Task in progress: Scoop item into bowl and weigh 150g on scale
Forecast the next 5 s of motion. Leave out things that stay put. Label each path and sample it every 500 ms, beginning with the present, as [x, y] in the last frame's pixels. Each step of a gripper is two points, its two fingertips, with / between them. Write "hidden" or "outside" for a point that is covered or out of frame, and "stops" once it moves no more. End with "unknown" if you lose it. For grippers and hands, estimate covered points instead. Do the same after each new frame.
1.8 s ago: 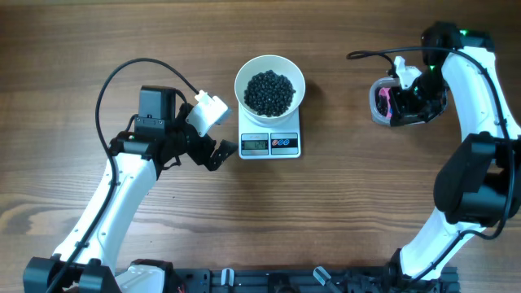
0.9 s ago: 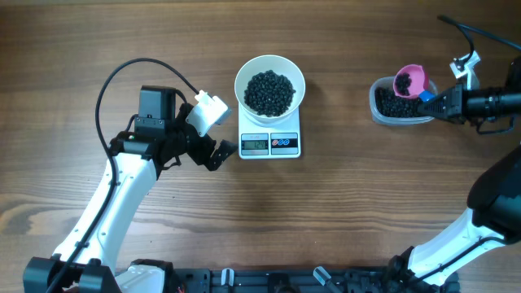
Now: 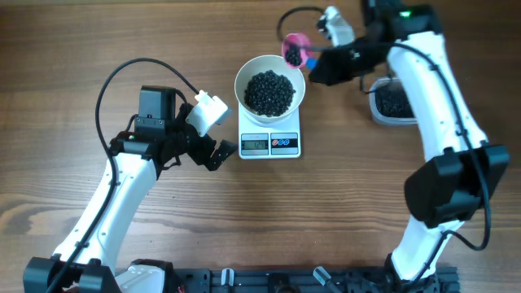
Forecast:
pink scoop with blue handle: [300, 53] [286, 63] [331, 61] [377, 58] [402, 72] [397, 95] [394, 96] [397, 100] [405, 95] [405, 80] [361, 76]
robot's right gripper: [311, 78]/[312, 78] [305, 83]/[305, 83] [298, 86]/[299, 85] [373, 72]/[374, 72] [399, 102]/[400, 102] [400, 120]/[401, 120] [390, 124]/[391, 124] [394, 126]/[395, 126] [415, 118]/[416, 119] [404, 105]/[405, 105] [340, 75]/[341, 75]

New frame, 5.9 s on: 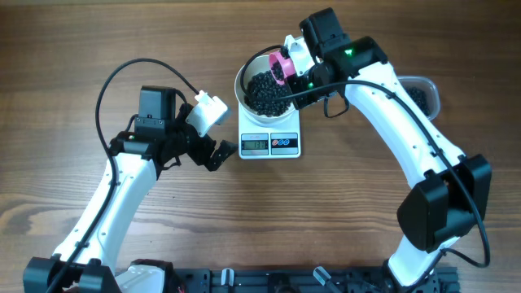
pink scoop with blue handle: [282, 69] [281, 67] [279, 65] [278, 65] [277, 62] [336, 57] [409, 51] [422, 82] [405, 98] [391, 96] [399, 99]
robot's right gripper: [294, 94]/[295, 93] [294, 93]/[295, 93] [295, 89]/[296, 89] [294, 89]/[295, 89] [297, 85]/[298, 84] [301, 80]/[302, 79] [405, 71]/[406, 71] [419, 108]/[420, 108] [408, 120]/[409, 120] [392, 126]/[393, 126] [409, 124]/[409, 124]

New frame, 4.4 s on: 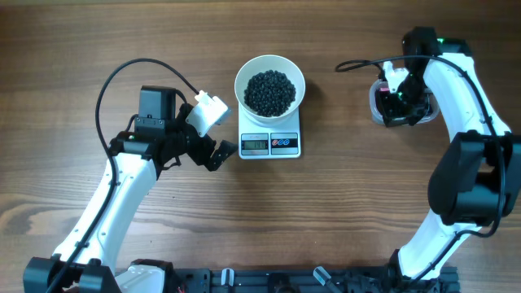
pink scoop with blue handle: [389, 94] [398, 99] [405, 99] [394, 90] [335, 71] [292, 59] [285, 60] [284, 60] [289, 54] [297, 46] [324, 45]
robot's right gripper: [389, 125]/[389, 125] [408, 126]/[409, 126] [408, 120]/[409, 120] [398, 112]/[398, 112] [343, 95]/[343, 95] [296, 81]/[297, 81] [300, 84]/[300, 84] [298, 85]/[299, 84] [304, 78]/[305, 78] [312, 71]/[312, 71] [328, 66]/[328, 66]

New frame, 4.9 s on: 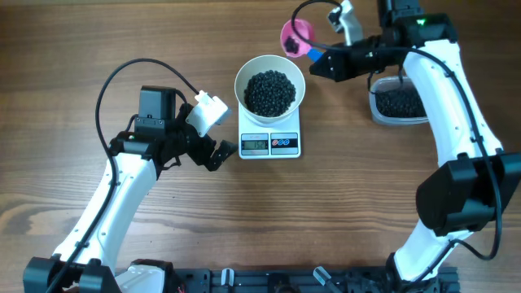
pink scoop with blue handle: [300, 42] [417, 57] [427, 73] [379, 53] [320, 50] [276, 68] [280, 72] [275, 74] [275, 73] [289, 53] [329, 37]
robot's right gripper: [313, 69]/[314, 69] [419, 87]/[420, 87] [431, 105]/[432, 104] [426, 100]/[427, 100] [306, 69]/[307, 69] [290, 95]/[291, 94] [296, 93]/[297, 93] [291, 97]/[291, 97] [290, 100]/[291, 99] [299, 77]/[300, 77] [330, 64]/[331, 64]

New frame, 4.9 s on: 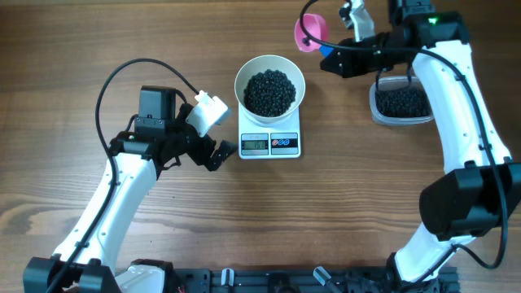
pink scoop with blue handle: [314, 36] [390, 41] [422, 95] hidden [284, 43] [276, 64] [272, 77] [270, 80] [270, 81] [281, 69] [276, 75]
robot's right gripper: [324, 65]/[325, 65] [397, 74]/[397, 74] [425, 119]/[426, 119] [424, 107]/[425, 107] [311, 66]/[312, 66] [285, 101]/[285, 100] [289, 96]/[290, 95] [288, 101]/[288, 100] [284, 104]/[285, 104] [294, 92]/[294, 92] [291, 99]/[291, 98]

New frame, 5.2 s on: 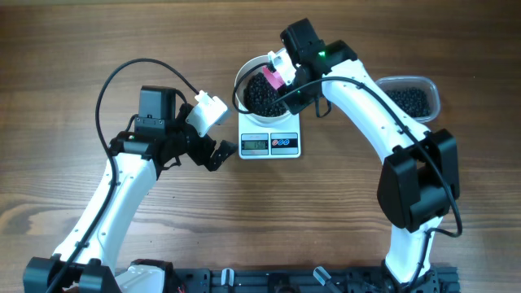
pink scoop with blue handle: [274, 78] [277, 72] [280, 66] [282, 59] [285, 57] [288, 54] [295, 49] [322, 36] [374, 39] [409, 71] hidden
robot's right gripper: [293, 99]/[293, 99] [289, 102]/[289, 102] [290, 98]/[291, 98] [297, 82]/[297, 82] [302, 78]/[302, 78] [302, 78]/[302, 78] [302, 78]/[302, 78] [306, 73]/[307, 73] [417, 72]/[417, 72] [431, 108]/[432, 108] [427, 110]/[428, 110]

